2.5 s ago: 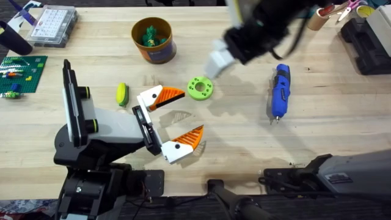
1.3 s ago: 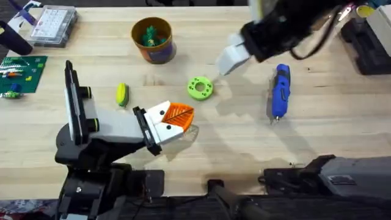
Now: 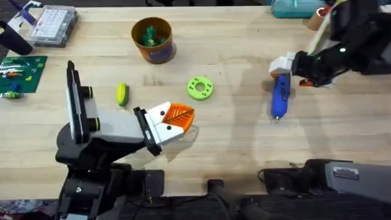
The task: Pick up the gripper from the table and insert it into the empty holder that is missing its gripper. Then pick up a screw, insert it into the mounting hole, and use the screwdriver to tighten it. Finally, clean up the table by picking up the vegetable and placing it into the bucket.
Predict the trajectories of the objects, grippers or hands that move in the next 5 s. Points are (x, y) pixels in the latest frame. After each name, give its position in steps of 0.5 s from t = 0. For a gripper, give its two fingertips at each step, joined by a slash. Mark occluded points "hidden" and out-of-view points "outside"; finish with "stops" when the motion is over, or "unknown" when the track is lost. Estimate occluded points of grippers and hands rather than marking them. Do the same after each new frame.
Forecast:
blue electric screwdriver: (281, 92) (281, 92) (281, 92) (283, 92) (304, 82) (331, 67) (339, 60) (303, 44) (259, 36) (215, 41) (193, 44)
robot's right gripper: (273, 75)/(299, 83) (268, 80)/(293, 85) (268, 81)/(293, 85) (283, 83)/(283, 83) (291, 68)/(291, 68) (332, 30)/(332, 30) (359, 7)/(359, 7) outside (253, 2)/(253, 2) (198, 18)/(198, 18) (159, 42)/(159, 42)

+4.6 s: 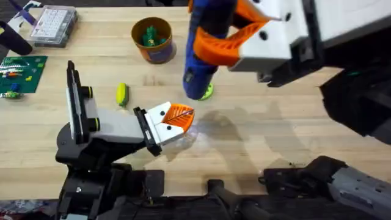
blue electric screwdriver: (206, 42) (190, 45) (174, 48) (159, 51) (153, 55) (152, 53) (152, 53) (149, 57) (148, 60) (148, 61) (143, 50)
robot's right gripper: (191, 23)/(191, 23) (154, 45)/(154, 45) (143, 49)/(143, 49) (142, 49)/(142, 49) (134, 55)/(134, 55) (133, 53)/(133, 53) (132, 53)/(132, 53) (130, 56)/(130, 56) (130, 57)/(130, 57) (130, 58)/(130, 58) (123, 49)/(123, 49)

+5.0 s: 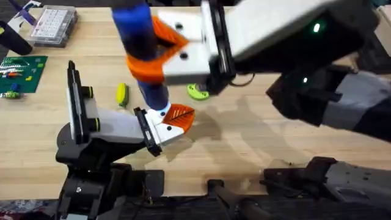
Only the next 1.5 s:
blue electric screwdriver: (143, 50) (122, 15) (186, 22) (228, 32)
robot's right gripper: (123, 49)/(123, 49) outside (173, 12)/(173, 12) (213, 26)/(213, 26)

